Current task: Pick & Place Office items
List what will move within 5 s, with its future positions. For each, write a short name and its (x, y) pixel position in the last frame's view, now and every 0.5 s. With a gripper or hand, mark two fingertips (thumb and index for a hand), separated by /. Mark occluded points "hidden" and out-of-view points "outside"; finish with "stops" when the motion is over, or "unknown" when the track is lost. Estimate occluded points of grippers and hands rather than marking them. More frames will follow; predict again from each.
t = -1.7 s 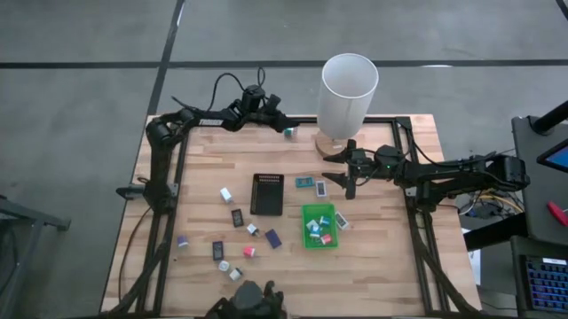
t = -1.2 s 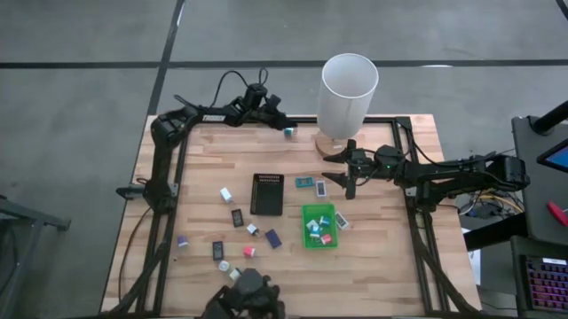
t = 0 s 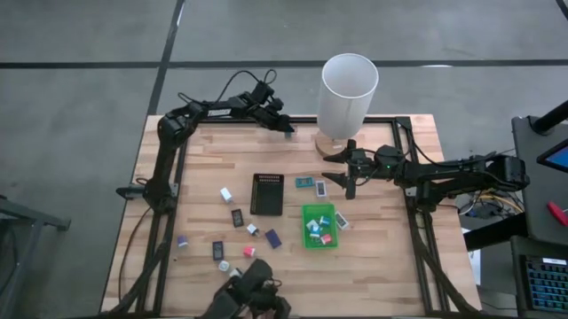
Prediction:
operator's hand: (245, 315)/(265, 314) (246, 307)/(264, 307) (248, 308)/(269, 307) (250, 305)/(264, 307) (249, 303)/(261, 307) (250, 302)/(262, 306) (251, 302)/(263, 306) (250, 304)/(263, 309) outside outside outside
robot's left gripper: (290, 130)/(294, 131) (284, 126)/(290, 126) (287, 129)/(292, 129) (289, 132)/(294, 131) (284, 134)/(290, 133) (289, 121)/(295, 121) (288, 126)/(293, 125) (288, 127)/(293, 127) (289, 116)/(291, 122) (251, 130)/(253, 138) (243, 141)/(242, 152)

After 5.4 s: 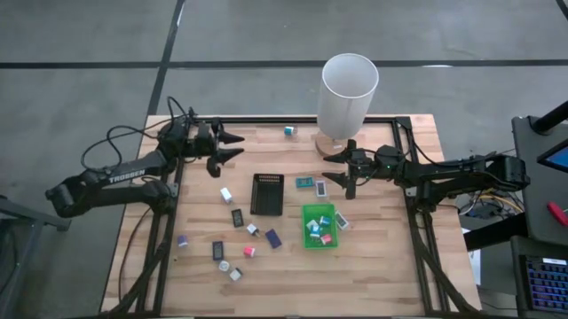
robot's right gripper: (321, 172)/(323, 159) (321, 171)/(323, 157) (321, 171)/(323, 158) (325, 160)/(331, 152) (332, 159)/(340, 153) (333, 164)/(341, 156) (331, 152)/(342, 147) (328, 144)/(338, 141) (327, 134)/(336, 132) stops

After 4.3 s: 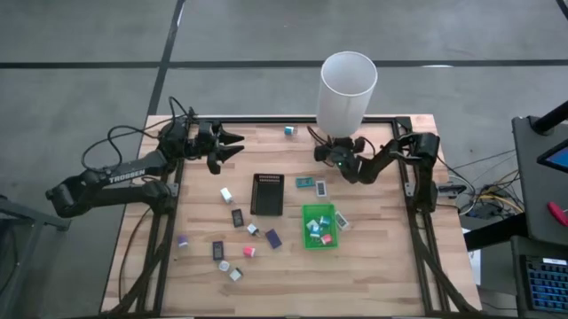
white lamp with wooden base: (344, 102) (344, 102) (346, 101) (346, 102) (351, 100) (368, 105) (388, 108) (395, 110) (390, 112) stops
robot's right gripper: (329, 136)/(337, 134) (329, 135)/(333, 135) (331, 135)/(333, 135) (333, 135)/(335, 135) (339, 134)/(341, 134) (349, 138)/(351, 138) (364, 139)/(365, 139) (368, 143)/(370, 144) (368, 143)/(371, 144) (363, 145)/(369, 145) (362, 149)/(366, 149)

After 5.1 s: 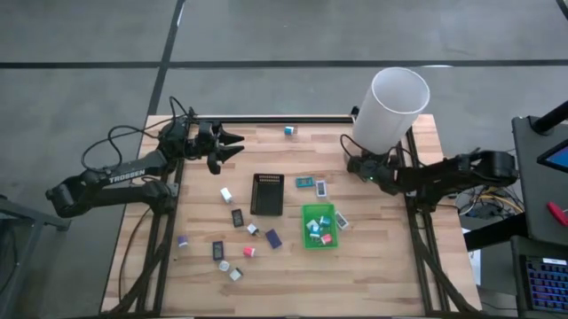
white lamp with wooden base: (388, 116) (382, 117) (382, 119) (382, 121) (380, 124) (376, 130) (375, 133) (379, 133) (381, 134) (377, 139) (376, 143)
robot's right gripper: (362, 151)/(366, 151) (359, 154)/(364, 154) (358, 154)/(365, 154) (354, 155)/(363, 154) (356, 157)/(366, 155) (351, 158)/(361, 155) (353, 156)/(363, 154) (352, 157)/(362, 154) (354, 163)/(363, 160) stops

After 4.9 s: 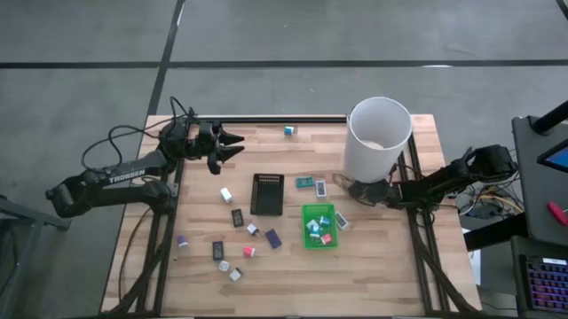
robot's right gripper: (354, 167)/(363, 161) (353, 169)/(360, 161) (350, 174)/(356, 165) (353, 170)/(359, 163) (352, 172)/(358, 164) (350, 168)/(358, 162) (352, 174)/(360, 168) (352, 176)/(360, 171) (355, 182)/(363, 177) stops

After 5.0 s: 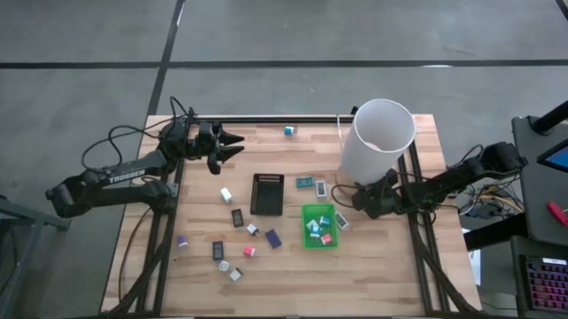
white lamp with wooden base: (375, 146) (375, 146) (375, 146) (375, 146) (375, 146) (375, 144) (375, 143) (377, 138) (380, 132) stops
robot's right gripper: (357, 183)/(366, 178) (358, 182)/(367, 177) (362, 184)/(370, 178) (357, 195)/(364, 188) (350, 206)/(357, 199) (347, 206)/(355, 201) (350, 201)/(359, 198) (357, 191)/(366, 190) (368, 183)/(376, 182) (351, 192)/(360, 190) (347, 186)/(356, 185)

